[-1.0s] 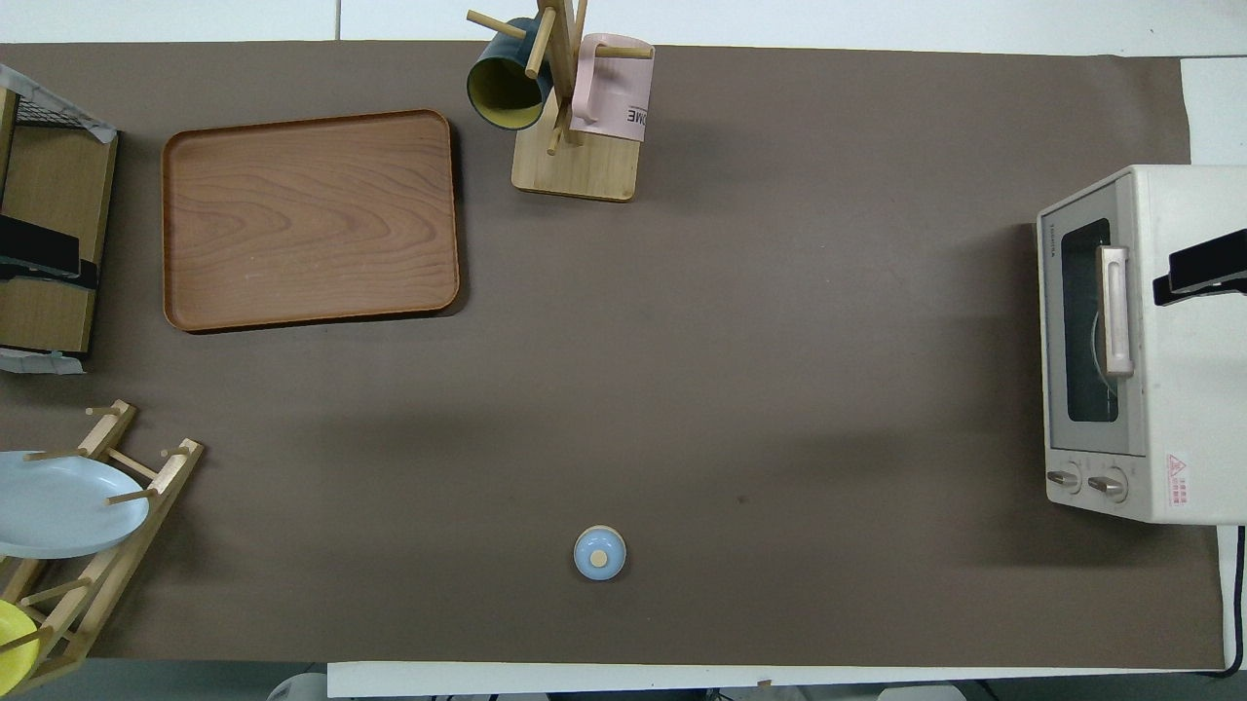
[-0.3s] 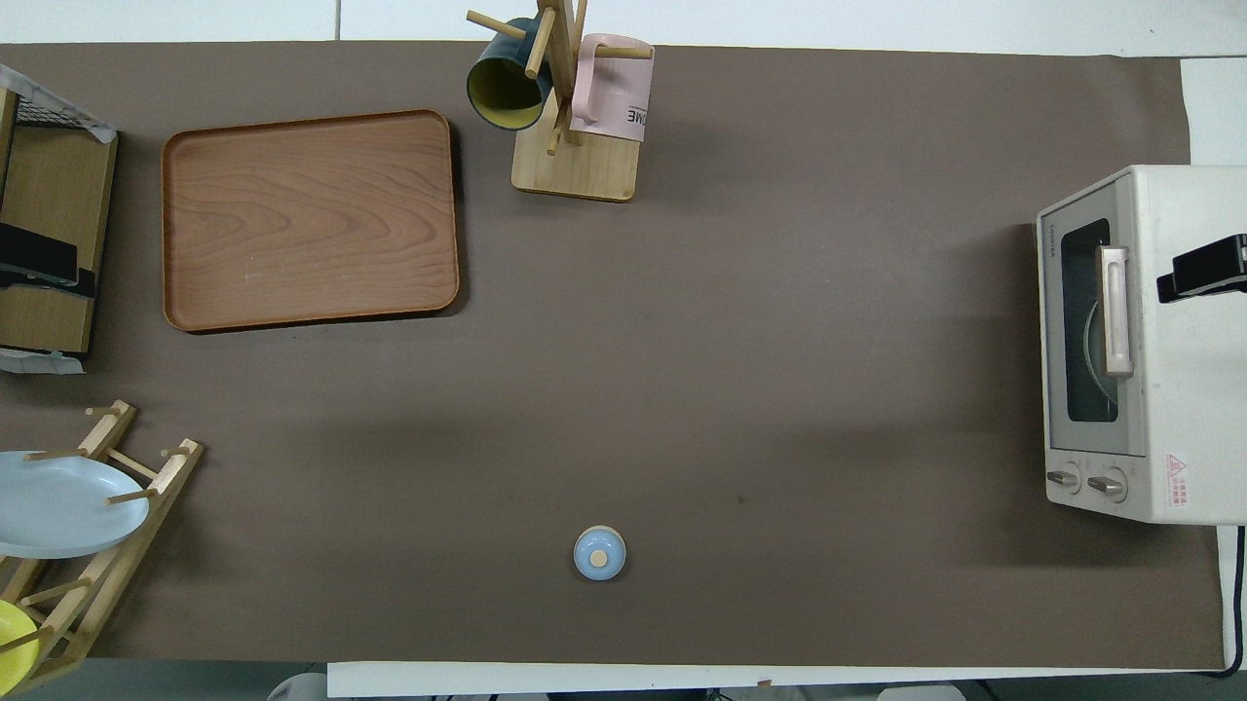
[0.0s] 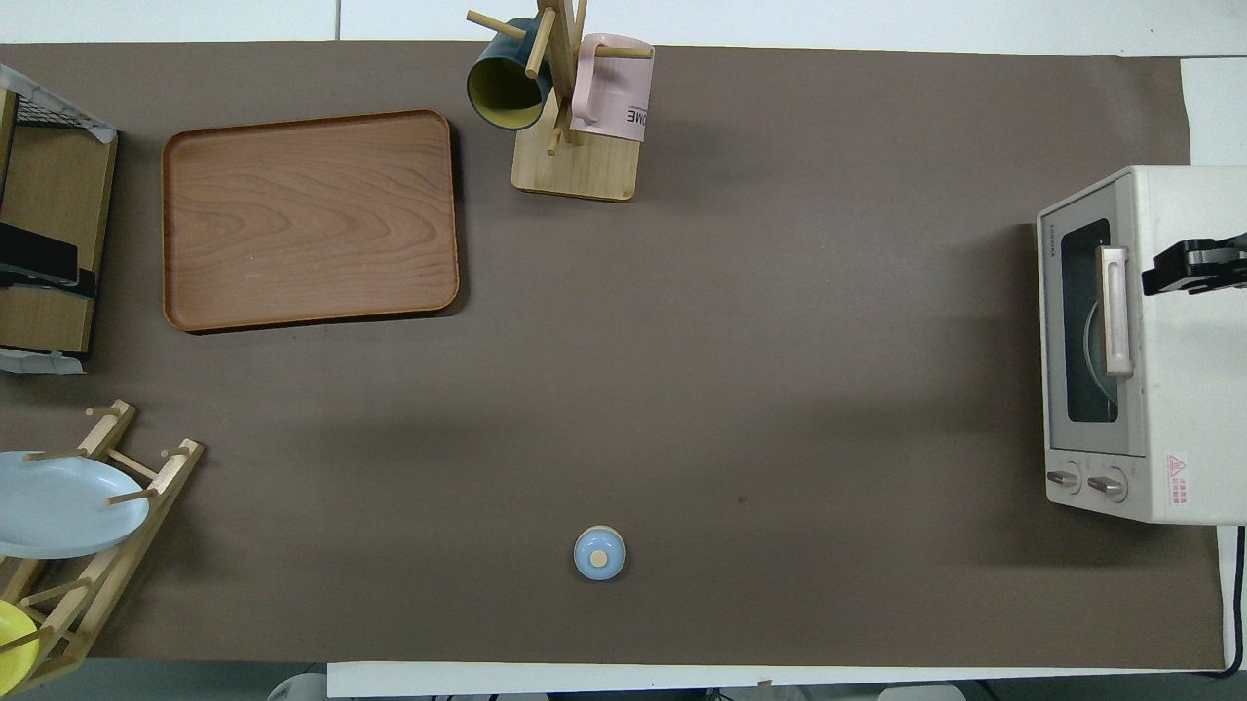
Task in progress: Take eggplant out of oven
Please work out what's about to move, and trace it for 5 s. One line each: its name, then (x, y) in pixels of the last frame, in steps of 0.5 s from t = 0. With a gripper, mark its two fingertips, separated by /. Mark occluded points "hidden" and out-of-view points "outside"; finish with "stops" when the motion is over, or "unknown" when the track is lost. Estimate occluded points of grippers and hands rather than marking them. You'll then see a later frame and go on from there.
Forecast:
toaster oven door: (1091, 317) (1091, 317) (1091, 317) (1056, 318) (984, 331) stops
robot's right gripper: (1186, 283)/(1148, 285) (1117, 289)/(1116, 289) (1111, 294)/(1111, 294) (1007, 298)/(1006, 298) (913, 306)/(912, 306) (872, 278)/(869, 278) (1007, 299)/(974, 294) (1010, 314)/(973, 310) (1027, 306)/(989, 303) (1012, 331)/(978, 330) (1005, 336)/(997, 336)

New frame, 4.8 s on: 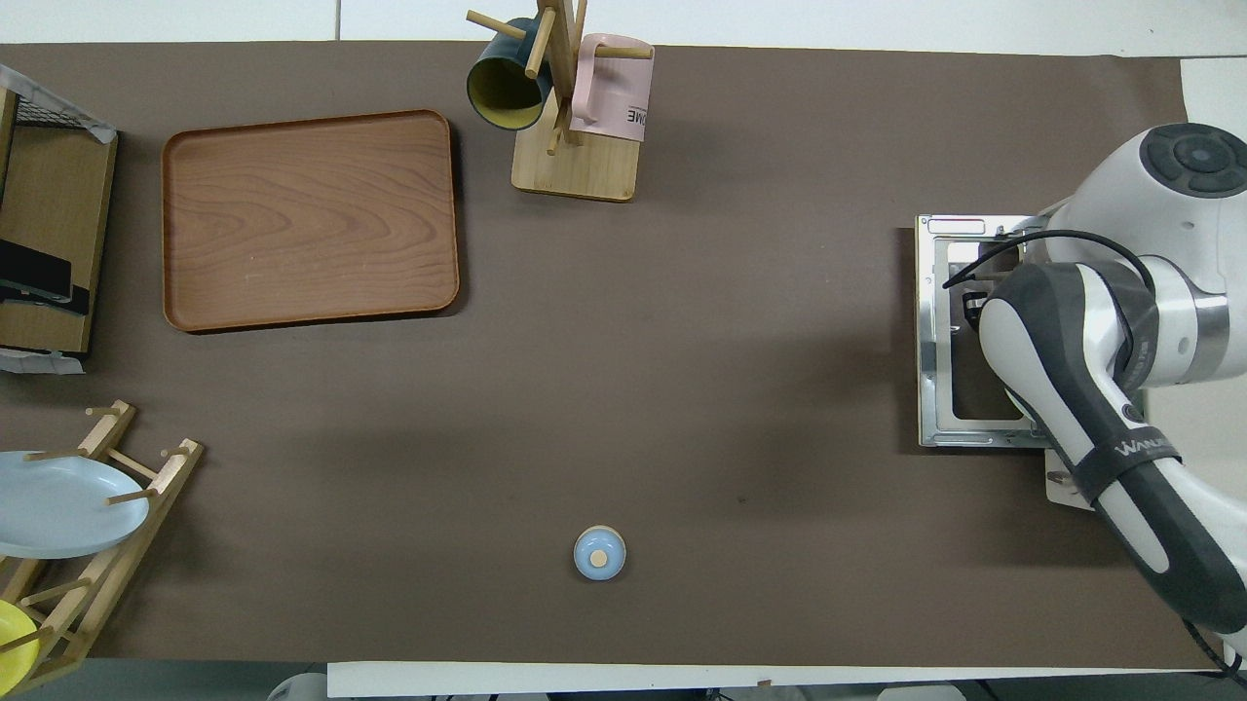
toaster oven door: (982, 331) (982, 331) (982, 331) (982, 331) (982, 331) (982, 331) (982, 331) (982, 331) (984, 331) (1048, 319) (1086, 317)
pale green plate: (1078, 352) hidden (838, 370) (630, 374) (596, 366) (583, 362) stops
dark purple eggplant: hidden hidden hidden (653, 380) hidden (596, 356) (596, 356) (543, 330) (382, 270) (317, 220) (310, 213)
robot's left gripper: (73, 302)/outside (72, 303)/outside (57, 296)/outside (78, 285)/outside (159, 295)/(72, 313) (464, 301)/(397, 333) (596, 314)/(543, 350) (576, 332)/(553, 345) (344, 236)/(317, 243) (319, 194)/(281, 199) (266, 205)/(183, 213)
robot's right gripper: (1012, 335)/(989, 335) (1000, 333)/(999, 333) (818, 338)/(816, 338) (545, 354)/(544, 354) (540, 322)/(512, 311) (765, 277)/(736, 269) (856, 340)/(855, 340) (892, 343)/(891, 343) (914, 342)/(913, 342) (1036, 311)/(1032, 311) outside/(1160, 279)

